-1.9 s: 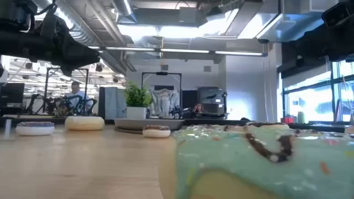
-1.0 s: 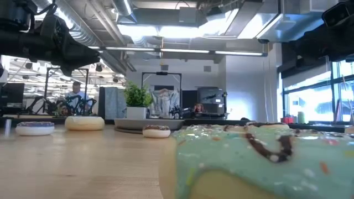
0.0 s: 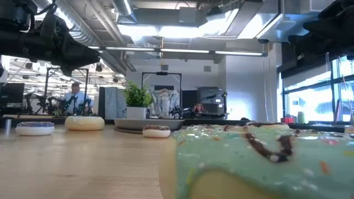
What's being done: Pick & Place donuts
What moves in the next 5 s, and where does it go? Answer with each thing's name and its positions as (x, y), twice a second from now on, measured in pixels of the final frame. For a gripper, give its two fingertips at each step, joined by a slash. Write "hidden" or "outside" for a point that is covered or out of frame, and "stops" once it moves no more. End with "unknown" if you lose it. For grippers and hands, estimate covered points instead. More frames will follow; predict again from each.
pink donut with chocolate drizzle: (352, 132) (352, 132) (352, 132) (352, 132) (352, 131) (353, 131) (311, 113) (240, 84) (216, 108) (215, 116) (215, 116)
robot's right gripper: (303, 27)/(289, 39) (287, 27)/(279, 38) (266, 34)/(268, 45) (323, 86)/(331, 91) outside outside (328, 88)/(330, 89) (234, 70)/(235, 71) (217, 112)/(218, 113) (217, 116)/(218, 116) (218, 116)/(219, 116)

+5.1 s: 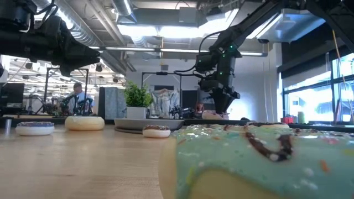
large chocolate-glazed donut: (267, 130) (267, 130) (267, 130) (267, 130) (267, 130) (267, 130) (267, 129) (263, 103) (235, 97) (236, 116) (237, 117)
robot's right gripper: (218, 116)/(219, 116) (217, 115)/(220, 116) (214, 112)/(218, 113) (214, 111)/(220, 113) (228, 78)/(232, 82) (269, 120)/(277, 122) (272, 129)/(278, 130) (268, 102)/(269, 104) (244, 100)/(245, 100) (241, 114)/(242, 114) (241, 114)/(242, 114)

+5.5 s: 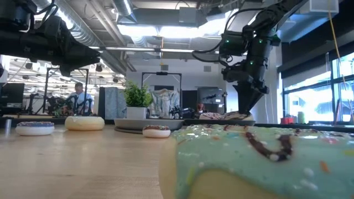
large white-glazed donut: (85, 123) (85, 123) (85, 123) (85, 123) (85, 123) (85, 123) (87, 123) (86, 123) (110, 95) (149, 54) (165, 35)
robot's left gripper: (100, 60)/(100, 56) (100, 50)/(99, 44) (96, 79)/(96, 77) (101, 88)/(101, 87) (98, 90)/(100, 86) (72, 106)/(81, 105) (71, 120)/(82, 120) (76, 123)/(82, 123) (122, 77)/(122, 77) (156, 43)/(156, 43) (159, 36)/(159, 36)
robot's right gripper: (240, 113)/(243, 114) (236, 103)/(240, 103) (233, 89)/(237, 90) (232, 89)/(237, 90) (230, 88)/(234, 89) (226, 86)/(231, 88) (226, 86)/(231, 88) (226, 86)/(231, 88) (194, 53)/(196, 57) (180, 20)/(183, 24) (176, 17)/(180, 23)

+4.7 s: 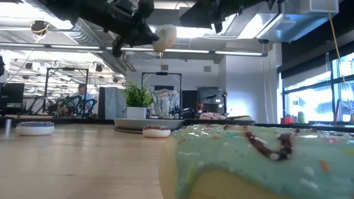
large white-glazed donut: (164, 38) (165, 33) (169, 32) (169, 31) (170, 29) (184, 53) (203, 97) (205, 112) (206, 114) stops
robot's left gripper: (158, 40)/(159, 40) (159, 36)/(160, 35) (164, 31)/(164, 30) (163, 29)/(164, 28) (163, 29)/(164, 28) (146, 34)/(151, 28) (139, 33)/(144, 25) (140, 35)/(144, 27) (140, 35)/(144, 27) (140, 37)/(144, 28) (136, 44)/(141, 36)
robot's right gripper: (180, 19)/(182, 24) (173, 18)/(178, 25) (175, 24)/(181, 32) (174, 26)/(179, 33) (175, 28)/(178, 32) (187, 40)/(190, 44) (208, 93)/(210, 97) (209, 108)/(211, 111) (208, 108)/(213, 112) (215, 107)/(223, 110) (216, 102)/(223, 102)

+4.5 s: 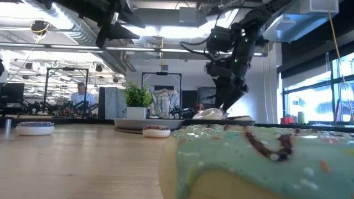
small blue-frosted donut: (35, 129) (35, 129) (35, 129) (35, 129) (35, 129) (35, 129) (35, 129) (49, 121) (74, 107) (98, 94) (135, 97)
robot's left gripper: (140, 37)/(144, 28) (136, 44)/(141, 36) (136, 44)/(141, 36) (136, 44)/(141, 36) (136, 44)/(141, 36) (111, 71)/(111, 65) (59, 106)/(57, 103) (41, 124)/(41, 124) (39, 125)/(39, 125) (96, 92)/(96, 92) (135, 92)/(135, 92)
robot's right gripper: (215, 107)/(223, 110) (216, 102)/(223, 102) (217, 109)/(224, 108) (216, 116)/(223, 115) (215, 99)/(222, 99) (216, 84)/(221, 84) (215, 83)/(220, 83) stops

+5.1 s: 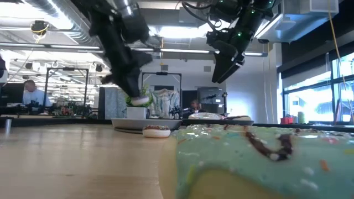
small blue-frosted donut: (140, 100) (139, 123) hidden hidden hidden hidden hidden hidden hidden hidden hidden
small chocolate donut with sprinkles: (157, 132) (157, 132) (157, 132) (157, 132) (157, 132) (157, 132) (157, 132) (156, 131) (158, 119) (160, 100) (158, 110)
robot's left gripper: (137, 98)/(137, 98) (136, 121)/(137, 121) (138, 120)/(139, 120) (135, 119)/(141, 118) (152, 86)/(153, 82) (156, 102)/(156, 100) (156, 126)/(156, 126) (155, 128)/(155, 128) (155, 128)/(155, 128) (162, 88)/(162, 88) (155, 108)/(156, 107)

